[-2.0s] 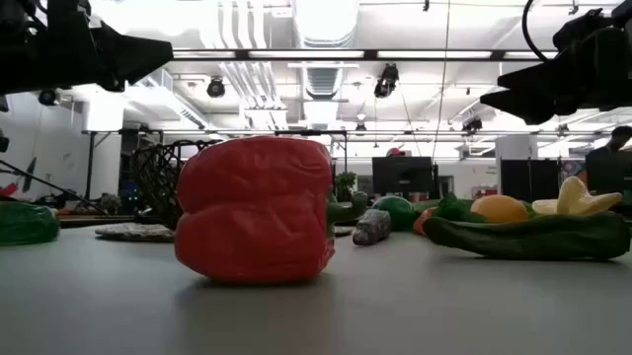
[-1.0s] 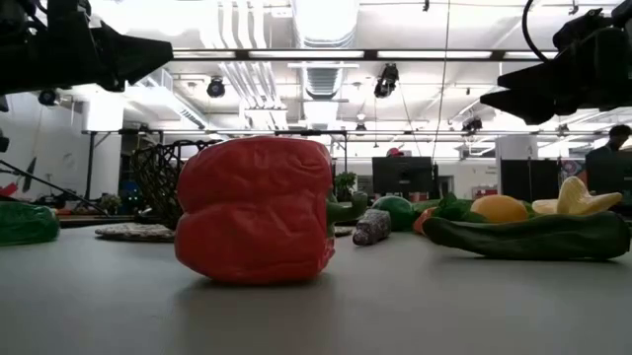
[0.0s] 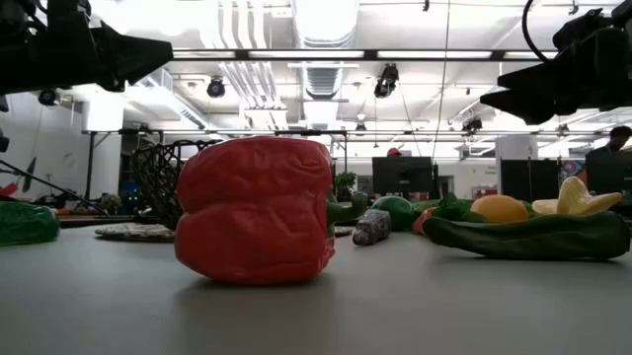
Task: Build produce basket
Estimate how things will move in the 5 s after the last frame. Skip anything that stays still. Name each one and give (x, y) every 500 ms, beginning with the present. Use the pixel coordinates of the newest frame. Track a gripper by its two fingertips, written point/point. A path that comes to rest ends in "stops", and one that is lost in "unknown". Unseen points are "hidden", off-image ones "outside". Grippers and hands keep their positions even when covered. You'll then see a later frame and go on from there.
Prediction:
robot's left gripper: (177, 66)/(176, 62) (177, 66)/(176, 62) (172, 42)/(161, 14) (175, 61)/(172, 37) (196, 58)/(193, 32) outside outside (296, 50)/outside (266, 145)/(263, 96) (279, 171)/(277, 118) (269, 190)/(268, 153)
robot's right gripper: (502, 97)/(486, 110) (502, 95)/(486, 111) (500, 51)/(484, 84) (500, 53)/(484, 85) (501, 33)/(487, 60) (499, 32)/(488, 55) (497, 34)/(488, 57) stops

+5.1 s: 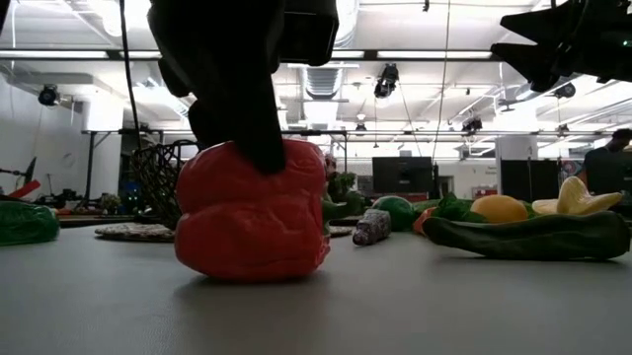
red bell pepper: (255, 210) (253, 190) (251, 170) (249, 158) (251, 177) (252, 180) (252, 185) (250, 202) stops
robot's left gripper: (269, 189)/(268, 155) (312, 42)/(322, 14) (230, 79)/(255, 77) (236, 152)/(261, 148) (236, 169)/(261, 168) (235, 169)/(260, 168) (233, 169)/(264, 168) (239, 161)/(272, 158) (237, 130)/(269, 121) (268, 95)/(296, 84) (262, 54)/(277, 40)
robot's right gripper: (496, 37)/(488, 57) (496, 37)/(488, 57) (496, 35)/(489, 56) (495, 37)/(489, 57) (495, 38)/(489, 57) (495, 38)/(489, 57) (495, 38)/(489, 57) (495, 38)/(489, 57) (495, 38)/(489, 57) (493, 40)/(489, 59) (491, 47)/(485, 78)

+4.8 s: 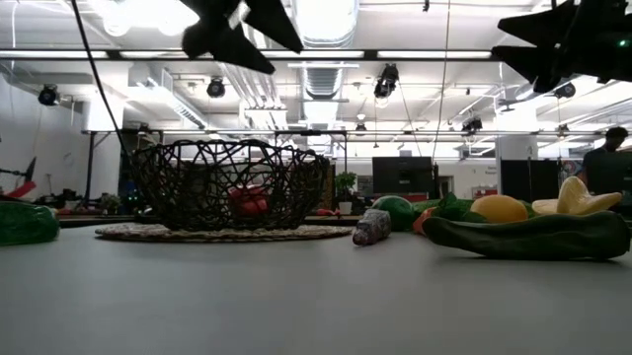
green lime: (393, 214) (393, 214) (393, 214) (393, 214) (393, 214) (393, 214) (393, 214) (393, 214) (387, 190) (371, 128) (336, 86)
robot's left gripper: (269, 66)/(293, 48) (264, 42)/(266, 41) (250, 38)/(250, 46) (216, 8)/(220, 5) (206, 7)/(208, 3) (206, 7)/(209, 4) (206, 7)/(209, 4) (206, 7)/(209, 4) (206, 7)/(209, 4) (206, 2)/outside outside
robot's right gripper: (493, 39)/(488, 61) (499, 13)/(484, 55) (456, 28)/(459, 62) (410, 75)/(430, 91) (380, 135)/(402, 137) (375, 191)/(395, 189) (377, 207)/(396, 204) (378, 210)/(394, 209) (374, 188)/(388, 188) (364, 115)/(378, 119) (321, 58)/(334, 69)

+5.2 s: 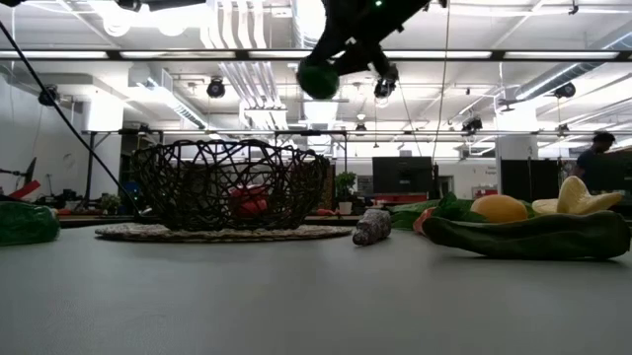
green lime: (318, 79) (275, 124) (278, 170) (278, 187) (275, 203) stops
robot's left gripper: outside outside outside outside outside (205, 0)/outside outside outside outside outside outside
robot's right gripper: (307, 66)/(320, 76) (268, 118)/(282, 122) (273, 168)/(283, 164) (273, 182)/(285, 176) (272, 178)/(287, 172) (292, 118)/(304, 120) (298, 69)/(305, 79) (330, 89)/(331, 95) (359, 102)/(353, 104) (366, 101)/(360, 101) (372, 99)/(364, 99)

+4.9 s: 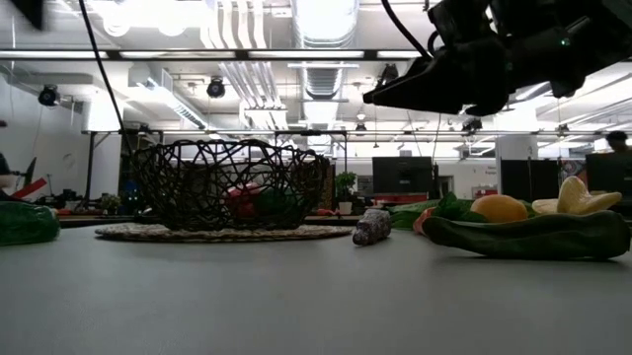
watermelon slice: (18, 223) (18, 223) (18, 223) (18, 223) (18, 223) (18, 215) (23, 171) (130, 63) (271, 3) (346, 3) (377, 2)
robot's left gripper: (44, 26)/outside outside outside/(12, 216) outside/(15, 227) outside/(10, 233) outside/(8, 227) (18, 163)/(28, 175) (141, 28)/(143, 3) outside outside outside
robot's right gripper: (371, 98)/(364, 97) (372, 100)/(364, 99) (373, 103)/(366, 103) (376, 109)/(367, 109) (376, 111)/(368, 111) (377, 114)/(369, 114) (377, 115)/(369, 115) (383, 100)/(368, 106) outside/(377, 16) outside outside

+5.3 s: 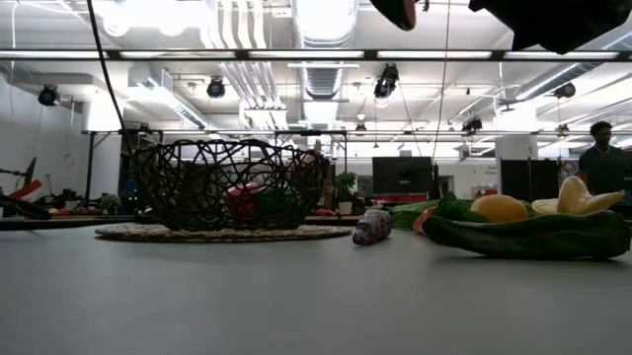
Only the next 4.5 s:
watermelon slice: (391, 2) (364, 10) (336, 19) (305, 38) (257, 101) (236, 135) (221, 162) (209, 184) (206, 190) (204, 193)
robot's right gripper: outside outside outside outside (245, 80)/(248, 80) (228, 122)/(230, 123) (220, 144)/(223, 145) (217, 157)/(233, 164) (220, 140)/(239, 147) (243, 109)/(260, 112)

